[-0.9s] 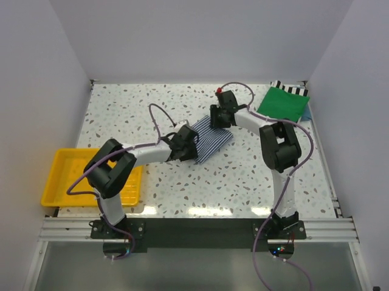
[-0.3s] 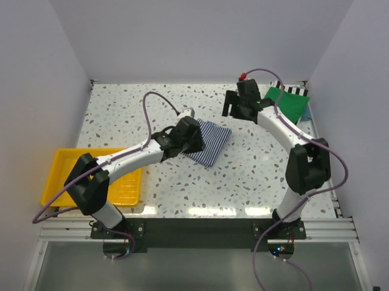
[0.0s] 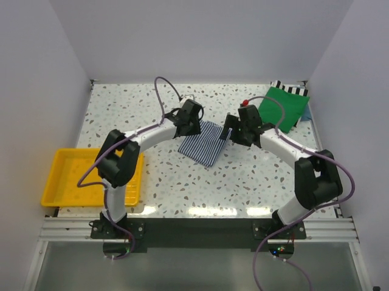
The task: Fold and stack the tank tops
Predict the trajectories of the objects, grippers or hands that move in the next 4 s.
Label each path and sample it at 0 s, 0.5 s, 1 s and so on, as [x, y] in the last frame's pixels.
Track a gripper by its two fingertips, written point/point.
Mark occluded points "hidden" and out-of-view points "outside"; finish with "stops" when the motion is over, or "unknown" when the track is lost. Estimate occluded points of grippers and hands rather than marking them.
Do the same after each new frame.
blue and white striped tank top: [205, 143] [204, 142] [205, 141] [217, 132] [240, 115] [265, 101] [273, 100] [275, 103] [277, 105]
robot's left gripper: [192, 132]/[199, 131] [190, 135]/[196, 135] [192, 135]/[198, 134] [188, 117]/[196, 116] [182, 134]/[189, 134] stops
robot's right gripper: [221, 137]/[237, 142] [212, 137]/[224, 144] [216, 139]/[218, 139] [229, 126]/[231, 127] [253, 102]/[254, 102] [280, 88]/[281, 89] [290, 96]/[291, 97] [294, 105]/[308, 116] [258, 122]/[276, 130]

